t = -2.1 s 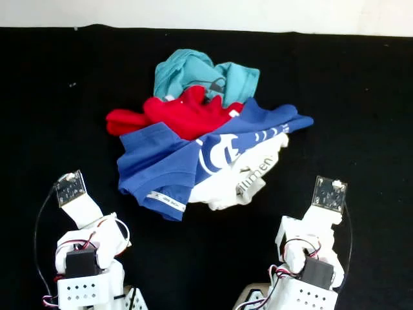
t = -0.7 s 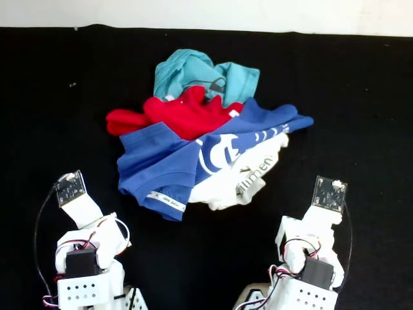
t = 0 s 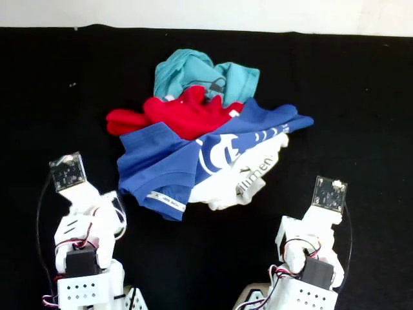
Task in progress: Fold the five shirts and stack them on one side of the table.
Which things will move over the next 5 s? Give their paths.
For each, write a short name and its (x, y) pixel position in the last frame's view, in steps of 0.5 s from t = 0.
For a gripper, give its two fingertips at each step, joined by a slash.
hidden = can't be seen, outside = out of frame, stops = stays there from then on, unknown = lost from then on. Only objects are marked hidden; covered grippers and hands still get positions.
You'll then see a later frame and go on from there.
blue shirt: (197, 154) (197, 154) (198, 153) (191, 149) (153, 149) (91, 157) (28, 166) (28, 171) stops
red shirt: (179, 119) (179, 119) (180, 119) (172, 116) (135, 116) (83, 123) (31, 129) stops
white shirt: (212, 167) (212, 167) (212, 167) (210, 166) (207, 166) (207, 166) (206, 165) (206, 165) (207, 165) (178, 163) (79, 153)
teal shirt: (202, 90) (202, 90) (202, 90) (200, 91) (197, 94) (195, 97) (193, 100) (193, 100) (193, 100) (191, 100) (185, 100)
left gripper: (121, 204)/(117, 207) (147, 177)/(125, 181) (180, 158)/(156, 154) (168, 142)/(152, 139) (134, 139)/(129, 139) outside outside (177, 186)/(145, 180) (196, 185)/(170, 179) (149, 165)/(140, 163) (83, 132)/(77, 134)

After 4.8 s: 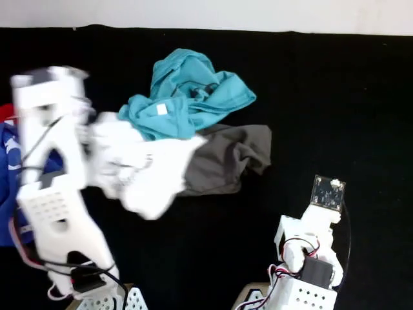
white shirt: (132, 161) (26, 145) (25, 147) (23, 144) (22, 143) (22, 143) hidden hidden (22, 143) hidden hidden
teal shirt: (186, 99) (184, 101) (184, 101) (184, 101) (185, 101) (151, 110) (66, 134) (40, 146) (33, 151) stops
left gripper: (83, 132)/(77, 134) outside outside (137, 112)/(105, 115) (160, 118)/(135, 119) (179, 124)/(163, 123) outside outside outside (89, 123)/(59, 132) (114, 149)/(92, 150)
right gripper: (291, 249)/(296, 250) (291, 249)/(296, 250) (291, 244)/(296, 245) (294, 222)/(299, 222) (304, 204)/(310, 204) (306, 191)/(312, 191) (288, 184)/(294, 182) (283, 181)/(289, 180) (272, 182)/(279, 180) (248, 177)/(266, 172) (216, 170)/(229, 163)

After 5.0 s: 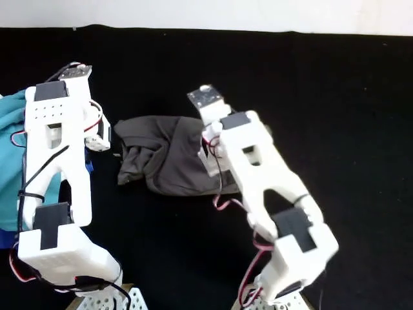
dark grey shirt: (191, 154) (205, 145) (217, 141) (223, 140) (226, 140) (229, 140) (234, 138) (222, 124) (215, 130) (217, 141) (222, 141)
left gripper: (114, 149)/(92, 150) (103, 150)/(86, 153) (103, 150)/(86, 153) (83, 161)/(68, 165) (49, 179)/(37, 186) (16, 197)/(6, 206) (24, 189)/(0, 197) (52, 176)/(22, 183) (84, 166)/(55, 170) (149, 180)/(121, 178) (210, 202)/(185, 200)
right gripper: (216, 170)/(229, 163) (272, 134)/(277, 132) (275, 126)/(288, 124) (244, 133)/(259, 129) (190, 150)/(203, 143) (137, 168)/(147, 158) (144, 150)/(151, 144) (167, 81)/(173, 78) (198, 52)/(204, 50) (222, 63)/(227, 61) (240, 65)/(245, 63)

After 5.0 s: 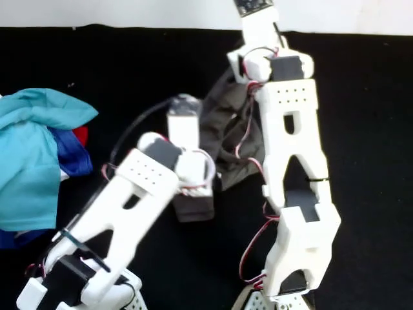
dark grey shirt: (222, 141) (224, 141) (225, 139) (219, 118) (213, 98) (209, 115) (206, 158) (208, 173) (210, 179) stops
left gripper: (210, 202)/(185, 200) (204, 207)/(189, 204) (199, 203)/(194, 201) (151, 146)/(146, 146) (102, 90)/(97, 91) (86, 80)/(81, 81) (121, 151)/(116, 151) (130, 178)/(125, 178) (130, 179)/(125, 178) (122, 177)/(117, 176) (120, 175)/(115, 175)
right gripper: (240, 65)/(245, 63) (242, 65)/(247, 63) (243, 63)/(248, 62) (269, 42)/(275, 41) (294, 20)/(301, 19) (300, 27)/(307, 26) (256, 129)/(265, 127) (248, 181)/(264, 176) (244, 203)/(261, 197) (263, 217)/(277, 211) (267, 223)/(283, 216)

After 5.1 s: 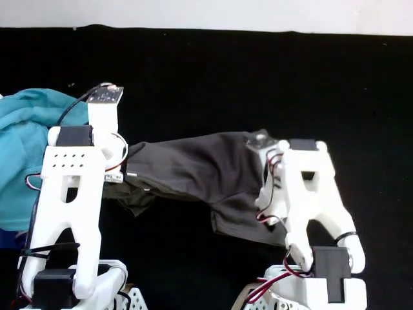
dark grey shirt: (212, 180) (212, 180) (211, 178) (210, 177) (208, 174) (205, 163) (206, 156) (212, 156) (218, 155) (234, 153) (228, 132)
left gripper: (120, 175)/(115, 174) (120, 175)/(115, 174) (119, 174)/(114, 174) (119, 174)/(113, 173) (116, 168)/(111, 167) (107, 140)/(102, 141) (90, 125)/(84, 125) (61, 126)/(53, 126) (32, 128)/(22, 128) (79, 102)/(72, 102) (111, 68)/(106, 67)
right gripper: (267, 223)/(283, 217) (261, 230)/(271, 225) (265, 221)/(273, 217) (268, 212)/(275, 210) (276, 197)/(281, 195) (299, 155)/(305, 153) (328, 128)/(334, 127) (363, 126)/(370, 126) (399, 123)/(406, 126) (389, 70)/(396, 71) (343, 49)/(349, 49)

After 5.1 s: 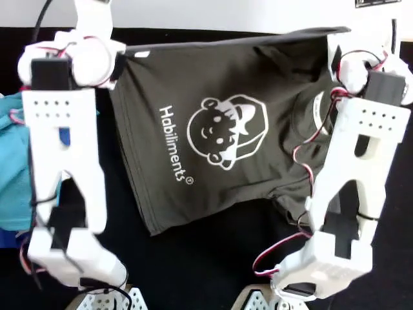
dark grey shirt: (226, 127) (229, 153) (233, 162) (241, 169) (241, 169) (240, 169) (239, 169) stops
left gripper: (116, 61)/(111, 60) (138, 105)/(133, 103) (146, 137)/(141, 135) (158, 178)/(153, 175) (156, 178)/(152, 175) (154, 190)/(150, 187) (152, 202)/(148, 199) (159, 206)/(145, 196) (148, 180)/(123, 164) (153, 182)/(133, 168) (169, 187)/(146, 173)
right gripper: (332, 47)/(338, 47) (311, 94)/(316, 94) (325, 128)/(330, 127) (347, 157)/(352, 156) (342, 166)/(347, 164) (339, 167)/(344, 166) (336, 169)/(341, 168) (335, 170)/(344, 167) (337, 167)/(357, 162) (328, 172)/(349, 165) (323, 163)/(344, 157)

